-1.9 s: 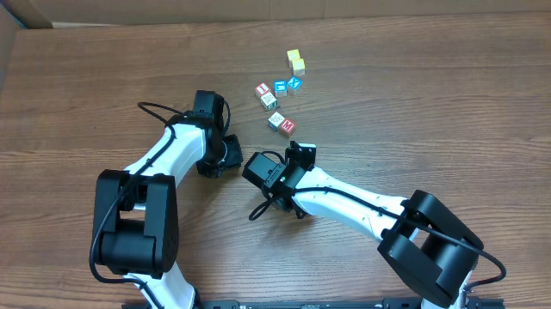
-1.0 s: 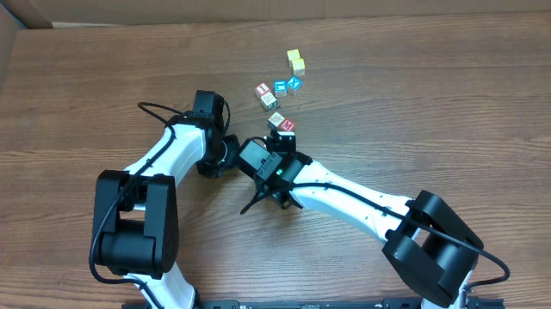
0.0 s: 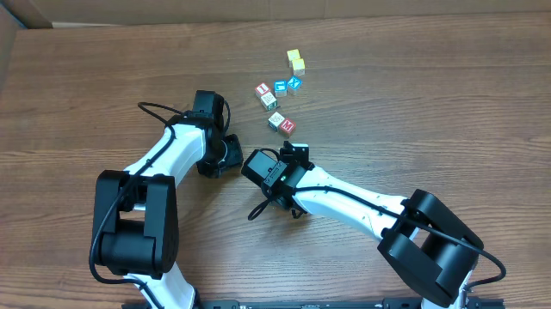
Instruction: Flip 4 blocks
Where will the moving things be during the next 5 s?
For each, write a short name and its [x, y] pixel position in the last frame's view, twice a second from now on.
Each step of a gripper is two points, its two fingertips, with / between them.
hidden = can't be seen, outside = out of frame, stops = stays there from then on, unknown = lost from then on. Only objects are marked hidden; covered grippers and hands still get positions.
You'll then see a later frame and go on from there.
robot's right gripper: [295, 189]/[299, 189] [298, 187]/[303, 187] [298, 186]/[303, 186] [315, 143]/[357, 148] [374, 118]/[413, 133] [377, 112]/[416, 128] [375, 104]/[413, 121] [367, 70]/[403, 90] [332, 89]/[355, 97] [282, 128]/[308, 120] [279, 128]/[302, 118]

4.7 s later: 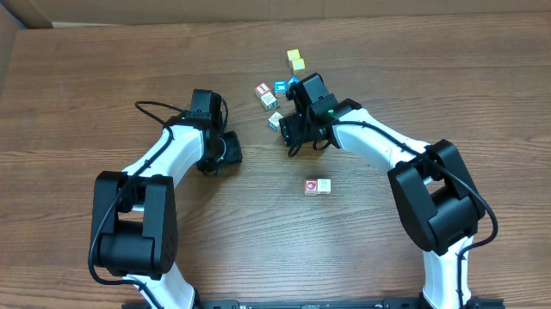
red M block with green side: hidden hidden hidden [293, 136] hidden hidden hidden [295, 187] hidden hidden hidden
robot's right gripper: [283, 132]/[308, 124] [283, 132]/[301, 123] [287, 131]/[295, 127] [289, 132]/[298, 130] [277, 179]/[287, 177] [281, 187]/[291, 185] [270, 185]/[300, 181] [277, 176]/[279, 176] [280, 185]/[282, 185] [287, 188]/[288, 188] [288, 190]/[290, 189]

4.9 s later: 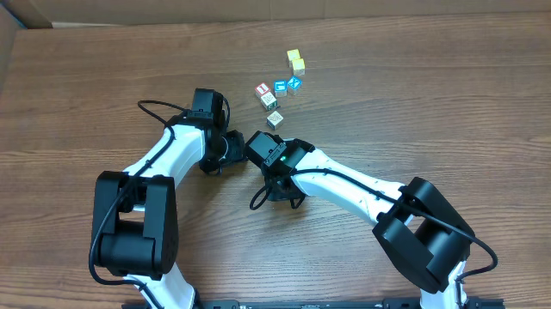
robot's left gripper: [224, 162]/[244, 156] [224, 162]/[245, 156] [226, 161]/[235, 159] [226, 161]/[237, 158] [225, 161]/[238, 158] [225, 161]/[238, 157] [225, 161]/[238, 157] [225, 161]/[239, 157] [225, 161]/[239, 157] [225, 161]/[240, 157] [240, 168]/[240, 168]
robot's right gripper: [288, 190]/[290, 189] [283, 179]/[284, 179] [300, 160]/[300, 160] [305, 166]/[305, 166] [313, 169]/[314, 169] [312, 168]/[312, 168] [313, 169]/[314, 169] [315, 174]/[315, 174] [313, 176]/[313, 176] [306, 163]/[307, 163] [354, 167]/[354, 167]

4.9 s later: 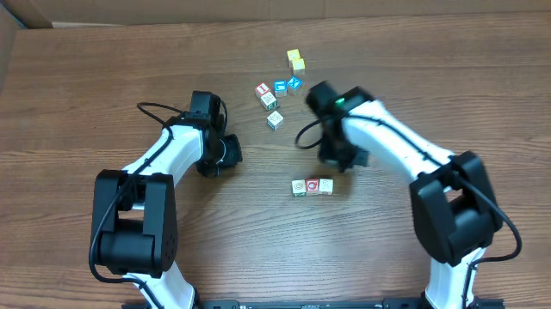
white block with blue side: [275, 120] [275, 120] [275, 120] [275, 120] [275, 120] [275, 120] [275, 120] [274, 122] hidden [270, 132] [263, 154]
robot's left gripper: [235, 165]/[235, 165] [265, 180]/[265, 180] [282, 178]/[282, 178] [288, 179]/[288, 179] [284, 181]/[284, 181] [264, 114]/[274, 114] [259, 105]/[281, 104] [270, 114]/[286, 115] [270, 120]/[282, 121] [271, 129]/[276, 130] [259, 149]/[267, 150]
robot's right gripper: [346, 164]/[346, 164] [353, 183]/[353, 183] [339, 184]/[339, 184] [334, 183]/[334, 183] [338, 183]/[338, 183] [366, 135]/[403, 150] [381, 132]/[417, 150] stops

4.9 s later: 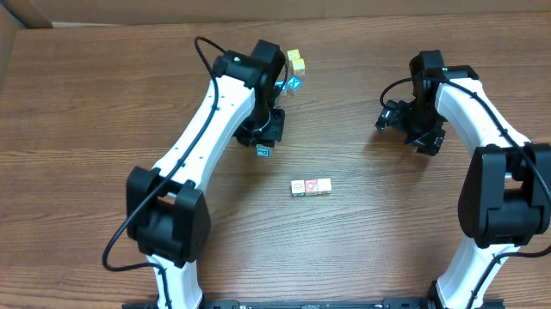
white block with blue side: [263, 150] [261, 167] [257, 187] [254, 191] [257, 191] [265, 190] [275, 189] [285, 189] stops
robot's left gripper: [261, 145]/[269, 146] [258, 162]/[263, 162] [254, 176]/[280, 176] [250, 180]/[250, 180] [242, 188]/[242, 188] [257, 190]/[257, 190] [270, 191]/[270, 191] [277, 189]/[277, 189] [278, 187]/[278, 187] [267, 171]/[267, 170] [265, 167]/[267, 166]

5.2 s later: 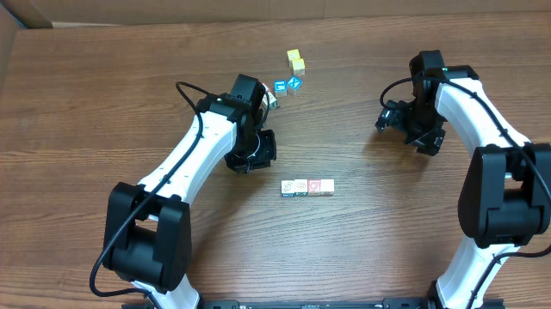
robot's right gripper: [381, 132]/[417, 150] [381, 132]/[417, 150] [381, 132]/[417, 150] [381, 132]/[417, 150] [381, 132]/[417, 150] [379, 118]/[414, 136] [379, 139]/[402, 149] [398, 138]/[398, 138] [412, 132]/[412, 132] [352, 154]/[352, 154] [350, 152]/[350, 152]

